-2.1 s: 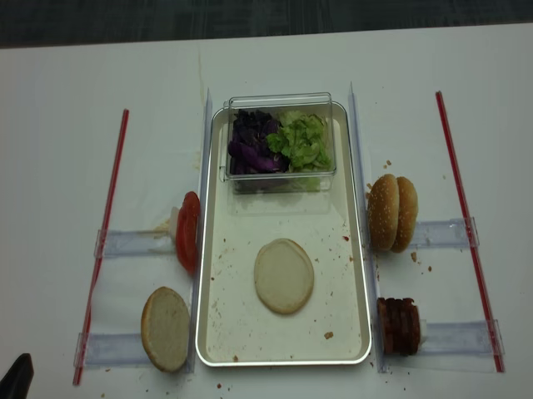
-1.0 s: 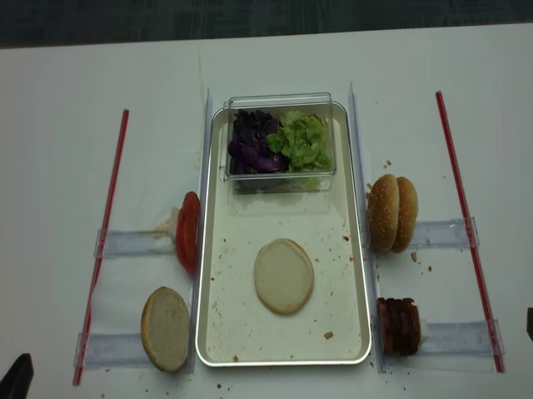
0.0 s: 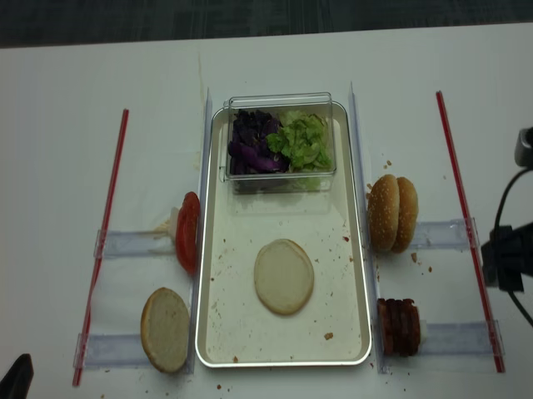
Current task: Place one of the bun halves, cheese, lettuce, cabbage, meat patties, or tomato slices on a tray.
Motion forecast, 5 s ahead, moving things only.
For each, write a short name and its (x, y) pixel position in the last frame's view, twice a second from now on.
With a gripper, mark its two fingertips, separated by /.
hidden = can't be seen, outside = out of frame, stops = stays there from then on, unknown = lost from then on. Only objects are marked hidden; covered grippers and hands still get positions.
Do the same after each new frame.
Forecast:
green lettuce leaf: (303, 140) (303, 140) (303, 140) (303, 140) (303, 140) (303, 141) (303, 144) (303, 146) (303, 139) (303, 107) (305, 73)
right gripper: (488, 288)/(483, 248) (463, 214)/(481, 189) (438, 141)/(478, 131) (385, 112)/(437, 105) (311, 136)/(358, 118) (284, 148)/(322, 128) (289, 152)/(316, 137) (294, 156)/(310, 146) (298, 147)/(306, 141) (300, 113)/(305, 108) (302, 78)/(308, 73)

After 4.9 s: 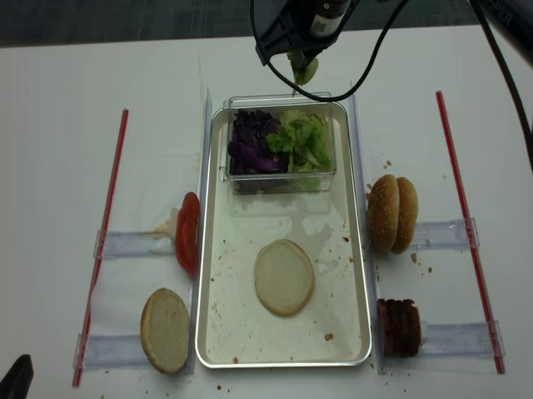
green lettuce leaf: (301, 67) (321, 110) (340, 153) (325, 195) (298, 238) (289, 255) (286, 263) (283, 271) stops
right gripper: (299, 71)/(305, 67) (317, 114)/(323, 110) (335, 157)/(341, 153) (319, 201)/(325, 196) (292, 245)/(299, 240) (280, 262)/(297, 247) (272, 270)/(302, 242) (264, 279)/(308, 237) (246, 211)/(308, 150) (347, 114)/(404, 88) (433, 80)/(497, 73)

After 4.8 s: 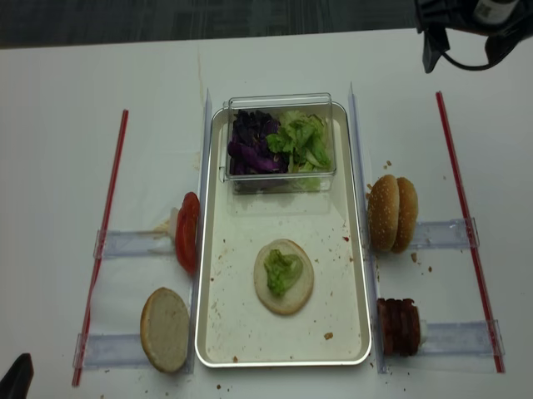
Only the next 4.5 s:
right gripper: (428, 73)/(491, 66) (441, 89)/(505, 83) (464, 204)/(489, 176) (488, 317)/(483, 278) (516, 345)/(511, 318) outside outside outside outside outside

